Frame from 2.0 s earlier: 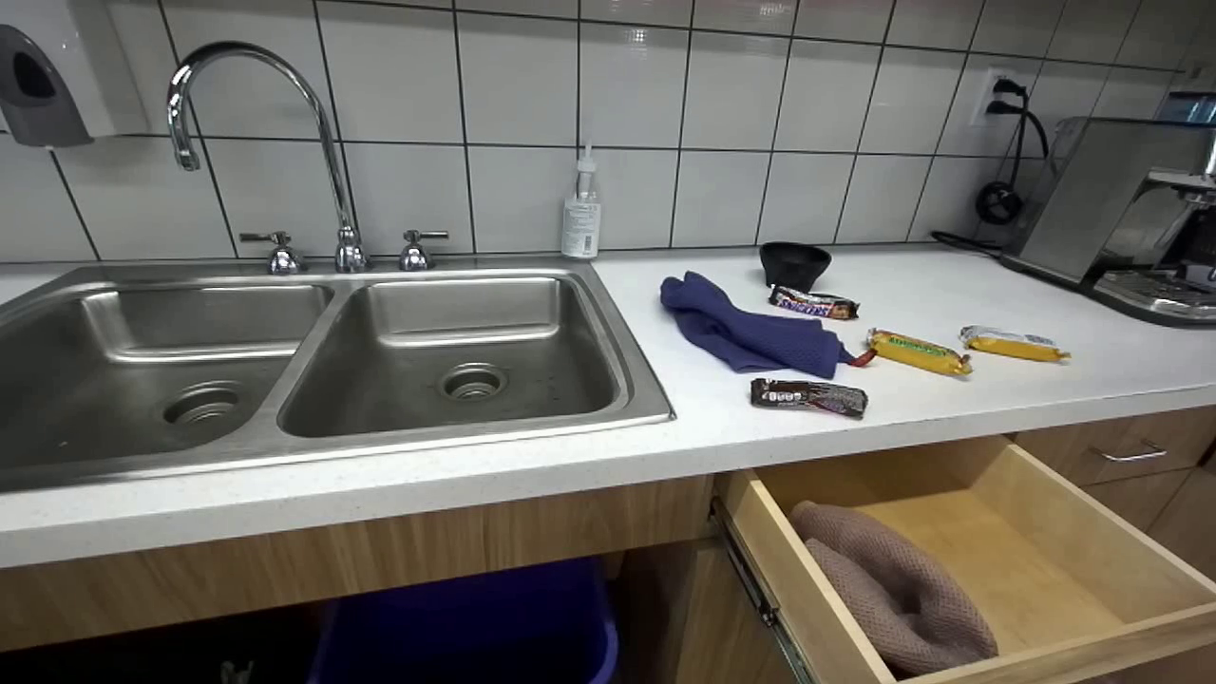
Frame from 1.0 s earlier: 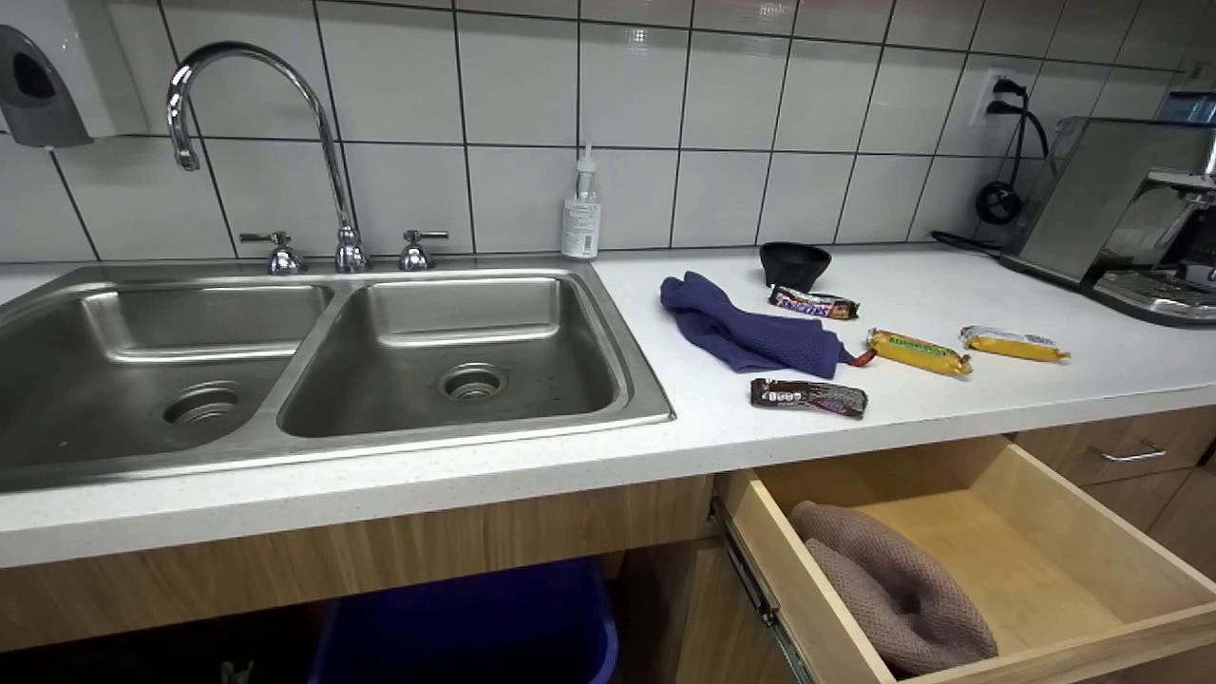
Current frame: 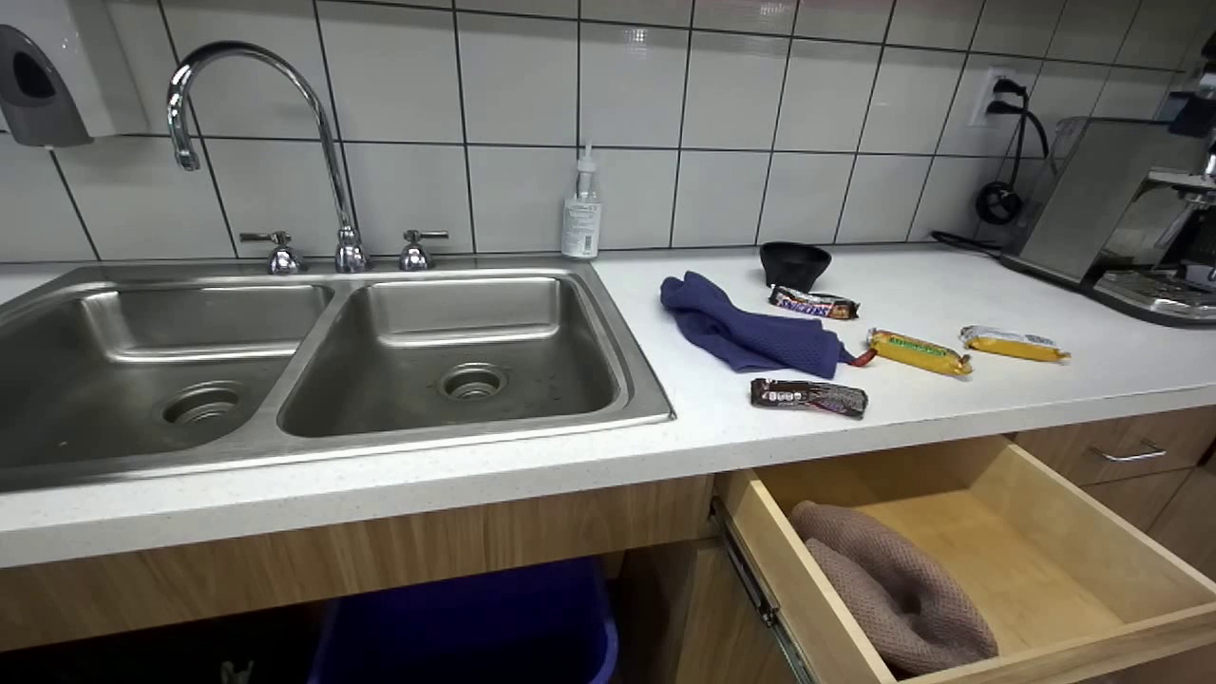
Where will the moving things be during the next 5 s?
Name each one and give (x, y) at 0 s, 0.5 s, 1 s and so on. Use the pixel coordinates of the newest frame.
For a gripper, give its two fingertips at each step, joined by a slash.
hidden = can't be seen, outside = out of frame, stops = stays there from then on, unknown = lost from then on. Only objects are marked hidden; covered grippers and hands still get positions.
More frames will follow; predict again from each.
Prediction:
gripper: outside/(1190, 139) (1188, 198)/(1145, 189) (1170, 222)/(1122, 216) (1147, 219)/(1095, 215) (1147, 218)/(1094, 214) (1130, 218)/(1077, 219) (1112, 236)/(1065, 243) (1121, 252)/(1081, 265) (1122, 268)/(1088, 289) (1093, 277)/(1067, 301) (1068, 283)/(1053, 310)

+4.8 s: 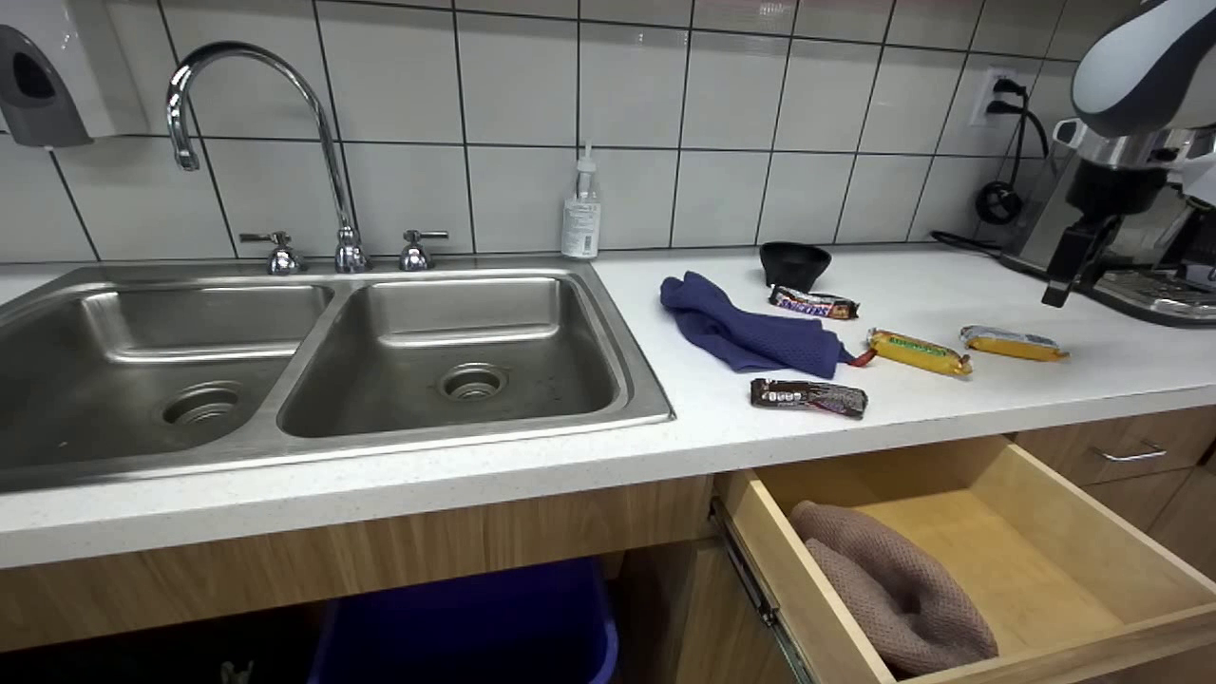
gripper: (1076, 280)/(1056, 305) (1061, 292)/(1052, 320) (1057, 303)/(1056, 333) (1052, 313)/(1059, 344) (1039, 319)/(1050, 350) (1023, 324)/(1035, 353) (1016, 333)/(1025, 355) (1015, 337)/(1020, 351) (1015, 327)/(1019, 340) (1012, 318)/(1015, 331) (1011, 331)/(1014, 345)

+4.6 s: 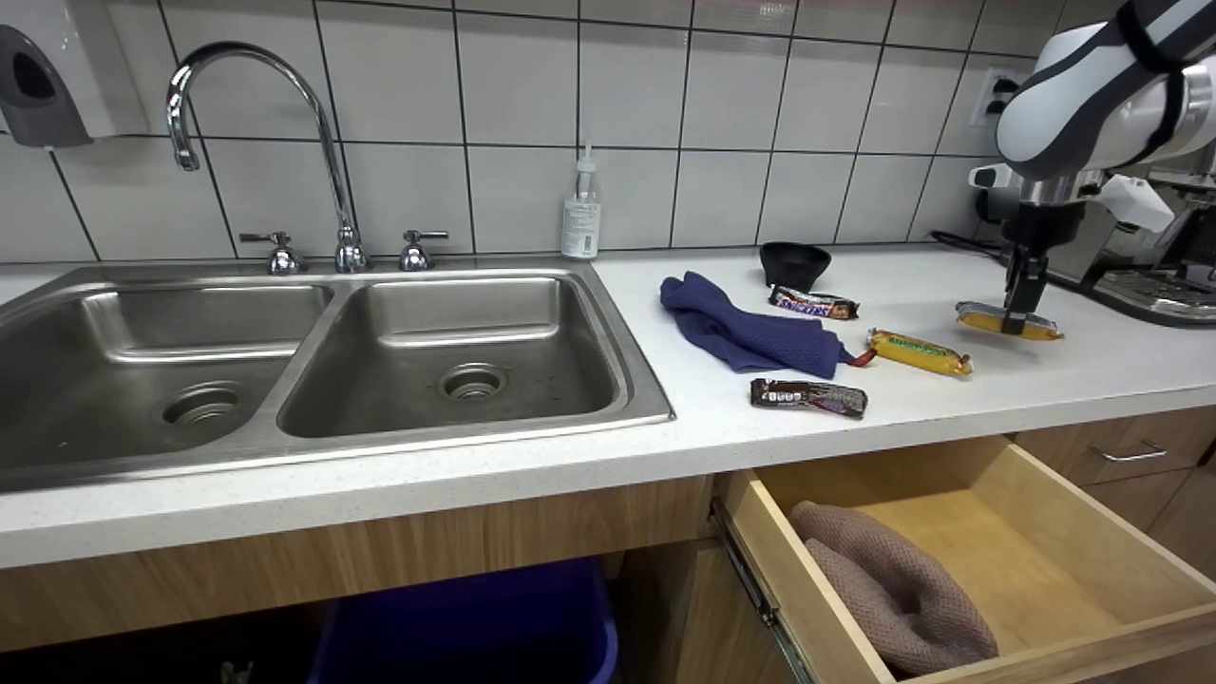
yellow and silver snack bar: (1009, 321) (1014, 339) (1053, 363) (1102, 398) (1128, 428) (1108, 446) (1084, 462) (1064, 482) (1041, 508) (1018, 534) (1001, 553)
gripper: (1011, 319)/(1014, 332) (1013, 335)/(1016, 350) (1043, 355)/(1050, 372) (1102, 391)/(1115, 412) (1118, 420)/(1137, 444) (1095, 433)/(1117, 458) (1071, 454)/(1093, 480) (1053, 471)/(1074, 497) (1040, 480)/(1058, 506) (1030, 465)/(1057, 507) (1028, 443)/(1062, 496)

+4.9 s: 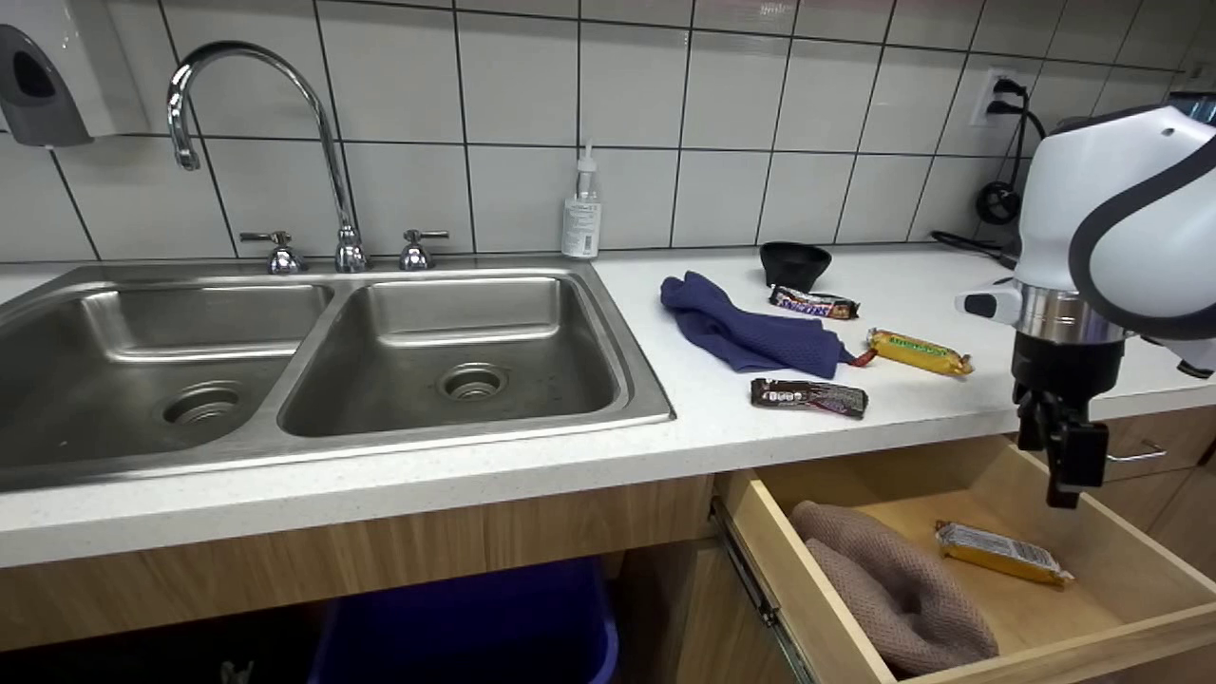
gripper: (1027, 451)/(1062, 504) (1032, 411)/(1059, 461) (1021, 371)/(1039, 417) (986, 324)/(994, 366) (957, 303)/(959, 341) (931, 309)/(930, 345) (922, 318)/(918, 352) (917, 326)/(911, 357) (917, 343)/(914, 356) (921, 343)/(916, 353) (917, 334)/(911, 344)

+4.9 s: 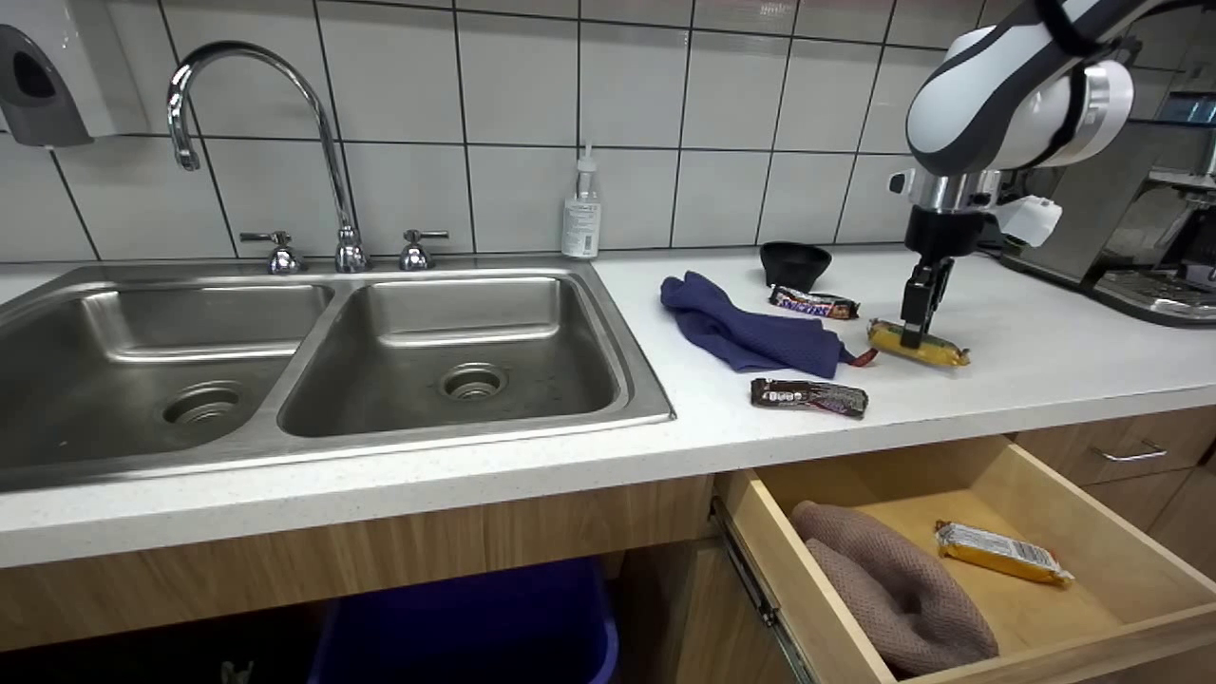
yellow and green granola bar: (918, 344) (935, 352) (953, 360) (1012, 394) (1088, 451) (1120, 485) (1110, 489) (1096, 498) (1074, 505) (1053, 548) (1036, 597)
gripper: (917, 336)/(912, 346) (925, 338)/(920, 349) (948, 349)/(943, 361) (1007, 383)/(1005, 397) (1077, 438)/(1079, 457) (1111, 468)/(1118, 492) (1101, 468)/(1108, 492) (1081, 481)/(1087, 505) (1058, 488)/(1062, 512) (1052, 467)/(1060, 515) (1059, 436)/(1067, 490)

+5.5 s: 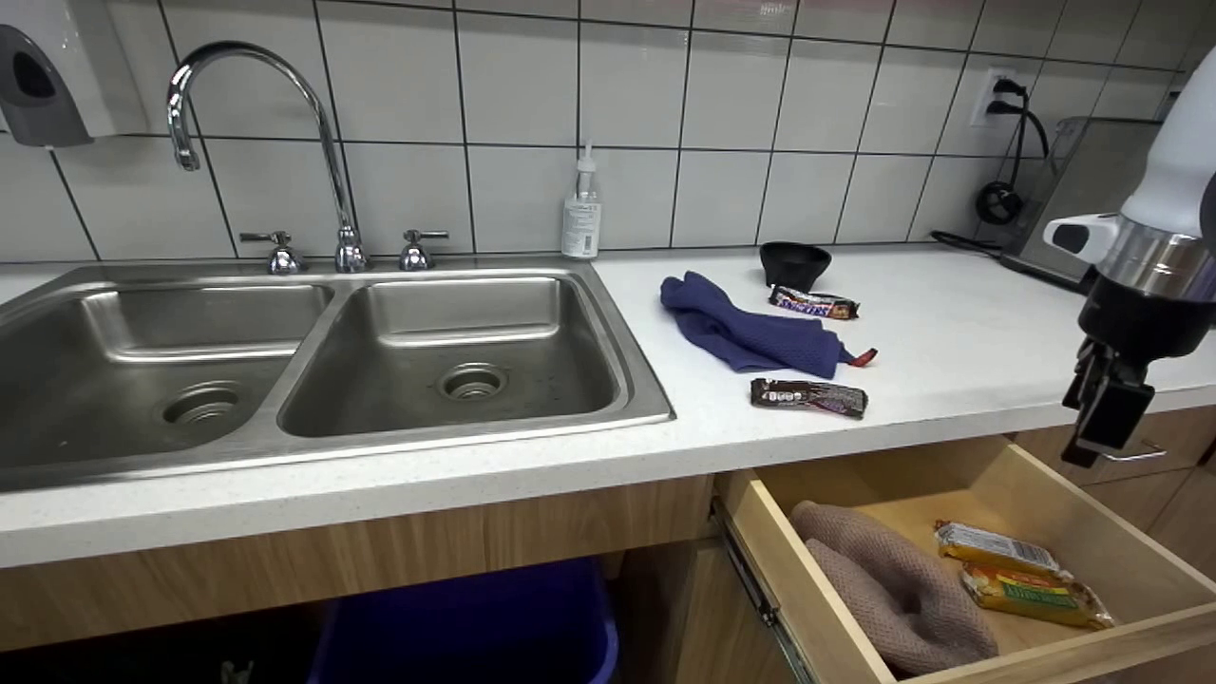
gripper: (1070, 408)/(1077, 461) (1071, 410)/(1078, 463) (1011, 377)/(1025, 430) (946, 362)/(975, 413) (900, 363)/(934, 413) (865, 369)/(902, 421) (834, 374)/(870, 425) (808, 376)/(840, 422) (808, 392)/(821, 411) (808, 389)/(813, 397) (807, 379)/(812, 387)

